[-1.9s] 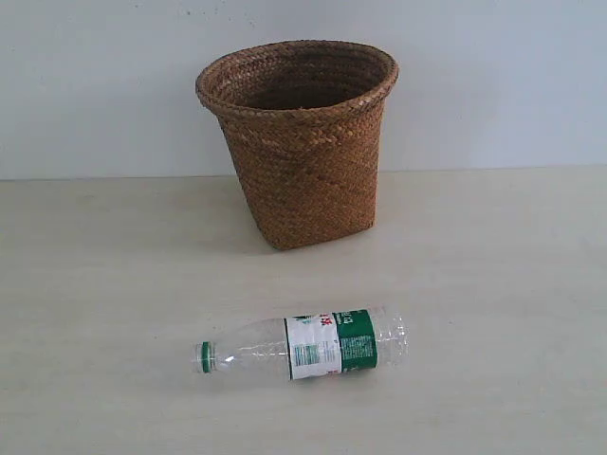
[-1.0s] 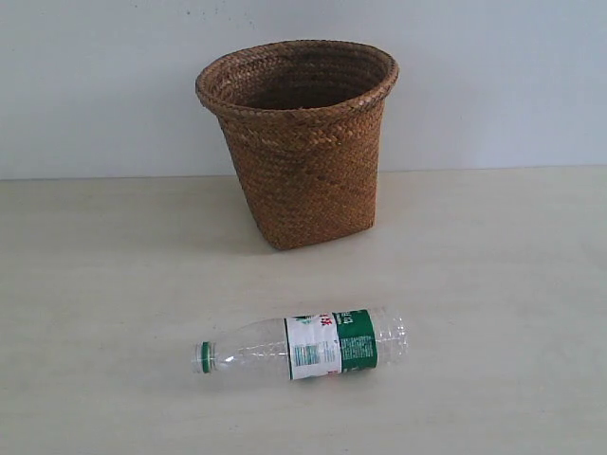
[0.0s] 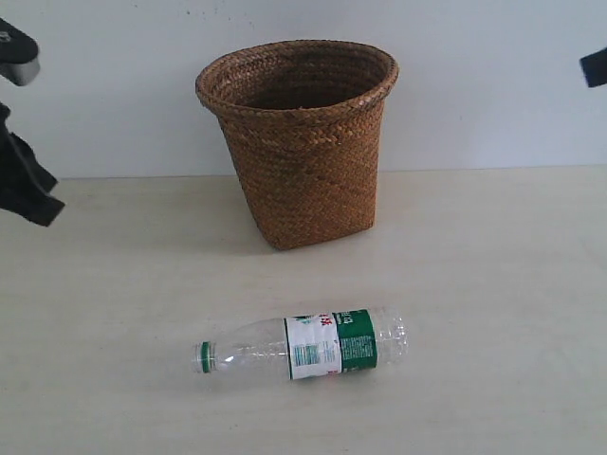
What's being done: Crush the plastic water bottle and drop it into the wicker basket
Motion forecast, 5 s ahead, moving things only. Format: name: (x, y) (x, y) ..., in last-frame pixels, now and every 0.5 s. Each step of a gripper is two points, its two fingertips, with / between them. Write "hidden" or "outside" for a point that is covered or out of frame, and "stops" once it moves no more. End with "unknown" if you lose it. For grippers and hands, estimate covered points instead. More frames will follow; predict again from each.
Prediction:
robot's left gripper: (38, 182)/(42, 185) (165, 283)/(166, 287) (200, 314)/(194, 371) (216, 323)/(211, 380) (219, 341)/(214, 392) (211, 354)/(206, 384) stops
robot's right gripper: outside (407, 205)/(407, 205) (375, 265)/(375, 265) (368, 276)/(368, 276) (367, 275)/(367, 275) (360, 274)/(360, 274) (319, 304)/(319, 304) (300, 314)/(300, 314) (299, 333)/(299, 333) (301, 355)/(301, 355) (306, 374)/(306, 374)

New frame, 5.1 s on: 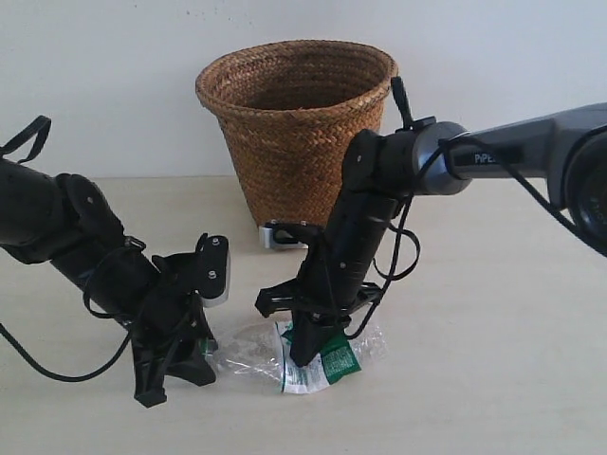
clear plastic water bottle: (296, 355) (298, 349) (300, 346) (297, 353) (298, 356) (301, 348) (302, 344) (302, 347) (311, 316) (332, 245) (342, 170)
robot's left gripper: (210, 353)/(208, 382) (212, 353)/(210, 381) (212, 354)/(209, 382) (209, 357)/(206, 386) (212, 358)/(209, 387) (216, 353)/(214, 382) (215, 353)/(214, 381) (214, 352)/(213, 380) (215, 352)/(214, 380) (216, 324)/(214, 354) (233, 111)/(243, 141)
robot's right gripper: (308, 373)/(308, 373) (307, 349)/(307, 349) (284, 301)/(284, 301) (272, 341)/(272, 341) (278, 366)/(278, 366) (289, 311)/(289, 311) (295, 350)/(295, 350) (298, 366)/(298, 366) (303, 288)/(303, 288) (454, 284)/(454, 284) (514, 301)/(514, 301)

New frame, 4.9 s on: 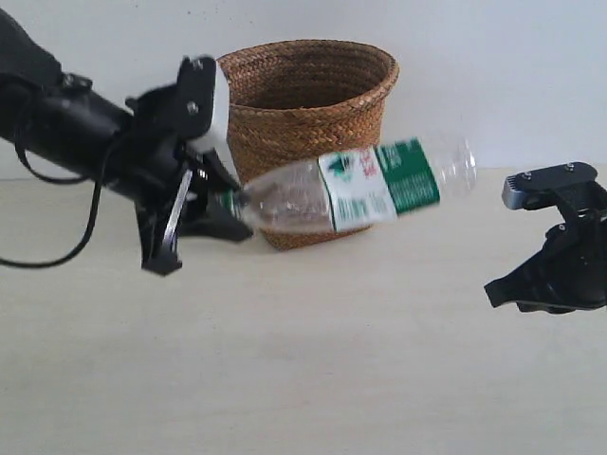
clear plastic water bottle: (349, 188) (314, 101) hidden hidden hidden hidden hidden hidden hidden hidden hidden
robot's left gripper: (247, 201)/(248, 233) (208, 22)/(257, 94) (168, 62)/(171, 65) (39, 205)/(43, 207) outside outside outside outside outside outside outside
robot's right gripper: (515, 305)/(515, 305) (513, 299)/(513, 299) (480, 249)/(480, 249) outside outside outside outside outside outside outside outside

